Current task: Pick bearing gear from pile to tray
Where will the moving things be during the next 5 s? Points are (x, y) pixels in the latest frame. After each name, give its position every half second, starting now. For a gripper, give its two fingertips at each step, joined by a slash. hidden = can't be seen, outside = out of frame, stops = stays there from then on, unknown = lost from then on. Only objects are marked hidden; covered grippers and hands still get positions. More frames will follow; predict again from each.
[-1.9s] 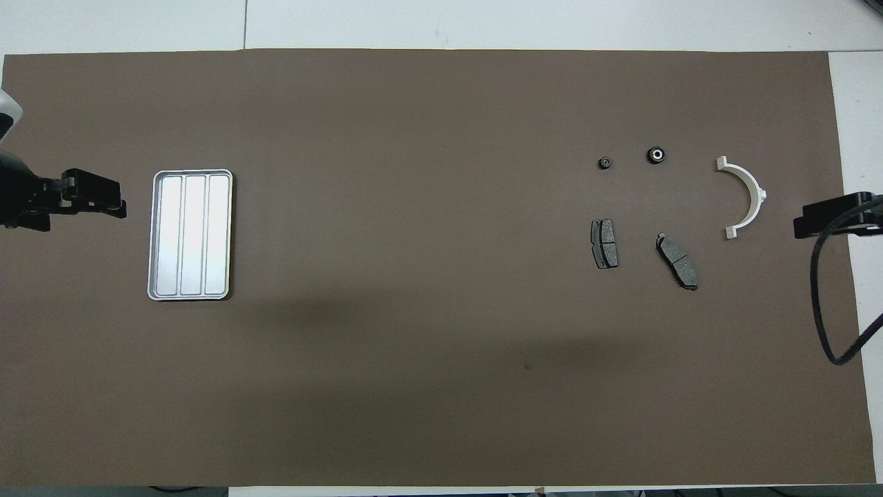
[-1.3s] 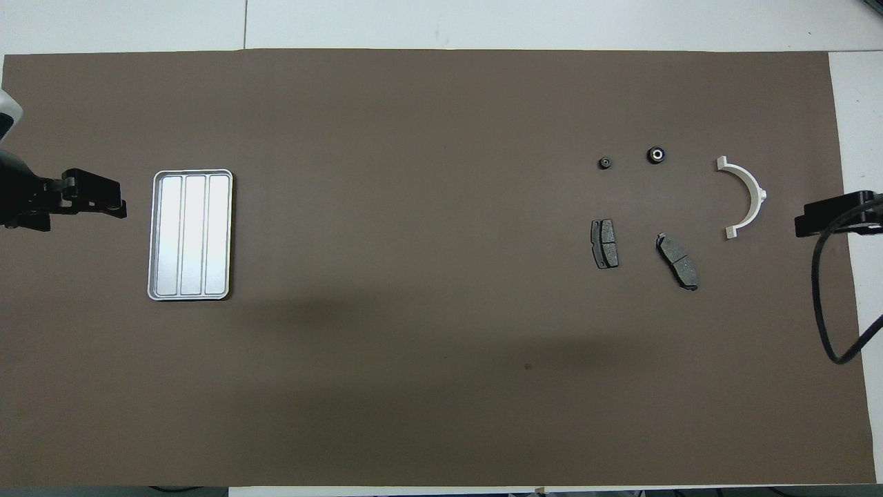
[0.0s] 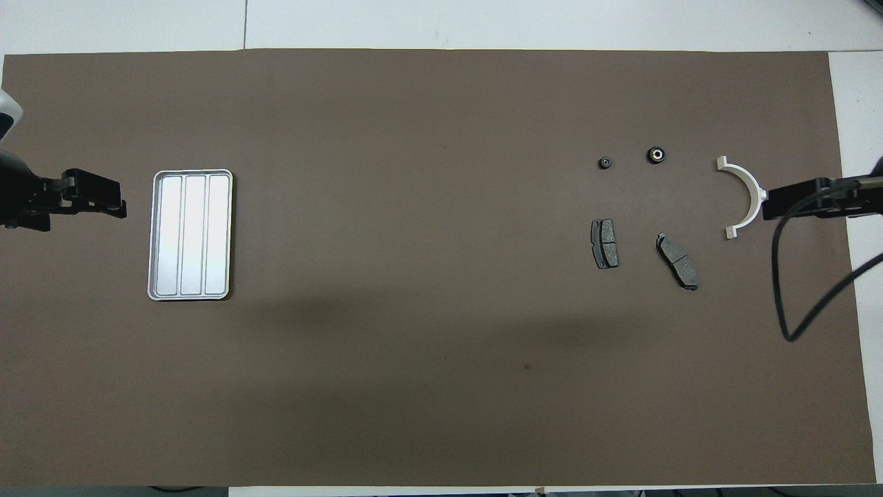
robot's right gripper: (852, 208)/(771, 211) (723, 178)/(661, 178) (659, 163)/(608, 158) (634, 162)/(587, 152) (627, 165)/(586, 153) (635, 167)/(593, 155) (628, 167)/(591, 155) (620, 167)/(596, 159) (611, 164)/(600, 161) (626, 165)/(613, 162) (532, 207)/(517, 200)

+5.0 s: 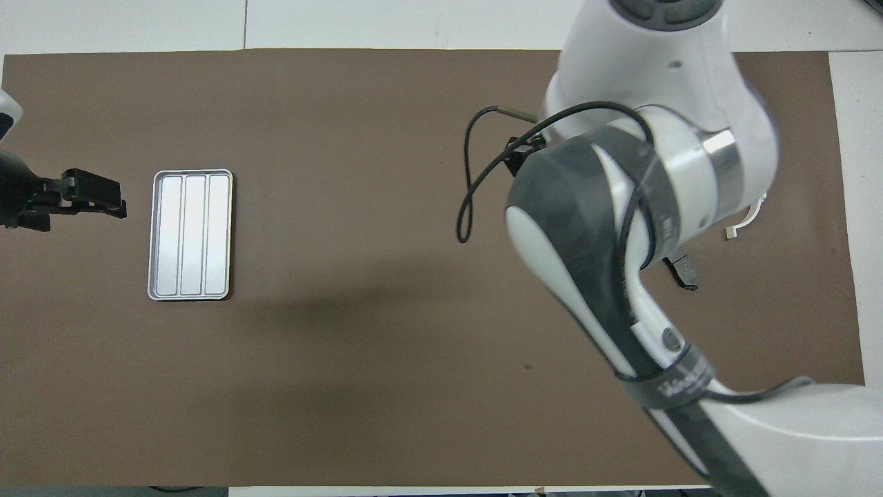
robot's left gripper: (121, 210)/(50, 224) (121, 210)/(50, 224) (121, 210)/(50, 224) (121, 210)/(50, 224) (121, 212)/(50, 225) (214, 211)/(152, 236) (375, 224)/(329, 249) (410, 230)/(370, 255) (410, 228)/(373, 250) (415, 232)/(381, 253) (402, 239)/(392, 245)
robot's right gripper: (539, 204)/(524, 197) (393, 252)/(382, 242) (391, 250)/(382, 242) (403, 245)/(394, 237) (438, 239)/(411, 211) (618, 156)/(560, 138) (705, 141)/(651, 139) (693, 153)/(645, 147) (684, 159)/(638, 150) (678, 160)/(637, 152) (668, 156)/(652, 153)

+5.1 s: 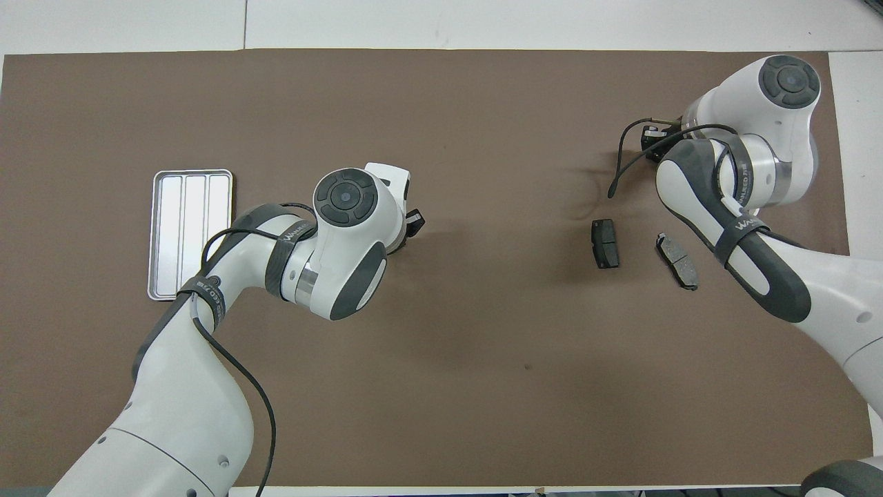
small black bearing gear: hidden hidden (174, 248) (185, 257) (189, 260) (189, 260) (189, 260) hidden (189, 260) stops
larger black bearing gear with silver centre: (657, 155) (657, 155) hidden hidden hidden hidden hidden (396, 229) hidden (396, 229) (396, 229)
robot's left gripper: (401, 239)/(390, 246) (311, 226)/(299, 231) (190, 245)/(177, 248) (198, 262)/(183, 264) (201, 254)/(167, 259) (238, 240)/(199, 251) (303, 230)/(267, 247) (360, 220)/(325, 239) (411, 233)/(382, 250) (410, 228)/(385, 243) (408, 214)/(383, 230)
robot's right gripper: (668, 156)/(651, 153) (672, 158)/(655, 155) (603, 179)/(581, 173) (422, 234)/(406, 221) (400, 235)/(387, 223) (404, 234)/(392, 222) (434, 233)/(400, 199) (490, 184)/(447, 150) (567, 161)/(514, 142) (681, 132)/(619, 134) (796, 167)/(720, 173)

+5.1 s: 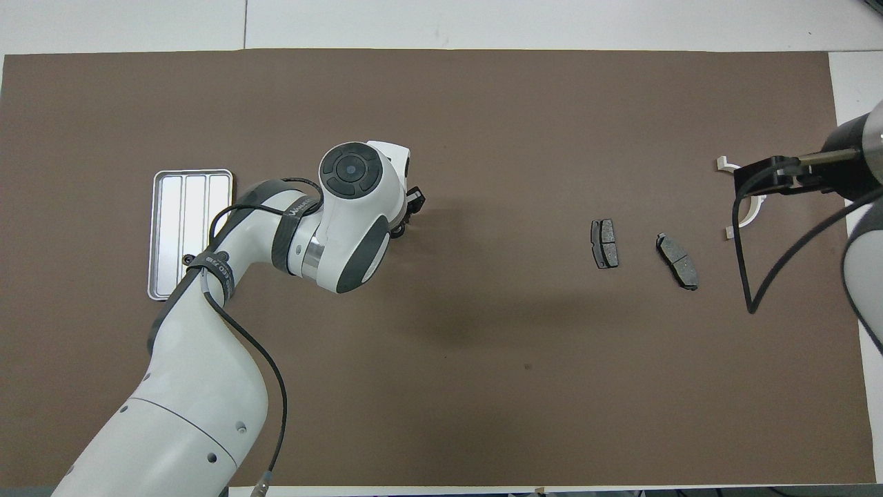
larger black bearing gear with silver centre: (396, 229) (383, 232) (303, 212) (185, 195) (190, 210) stops
robot's left gripper: (405, 216)/(383, 230) (390, 224)/(376, 234) (270, 198)/(252, 204) (196, 190)/(178, 194) (200, 203)/(182, 207) (206, 203)/(161, 213) (175, 201)/(123, 213) (147, 192)/(89, 205) (92, 221)/(23, 238) (99, 240)/(30, 257) (94, 236)/(24, 252)
robot's right gripper: (823, 183)/(742, 189) (844, 209)/(759, 213) (825, 216)/(744, 217) (825, 225)/(744, 225) (830, 224)/(749, 225) stops

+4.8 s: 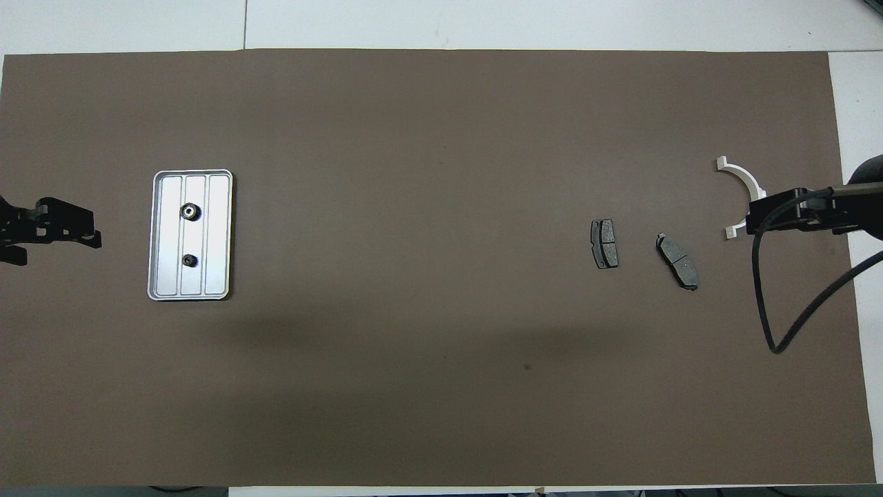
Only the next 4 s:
robot's left gripper: (89, 243)/(19, 260) (102, 229)/(34, 245) (100, 232)/(31, 248) (118, 231)/(47, 243) stops

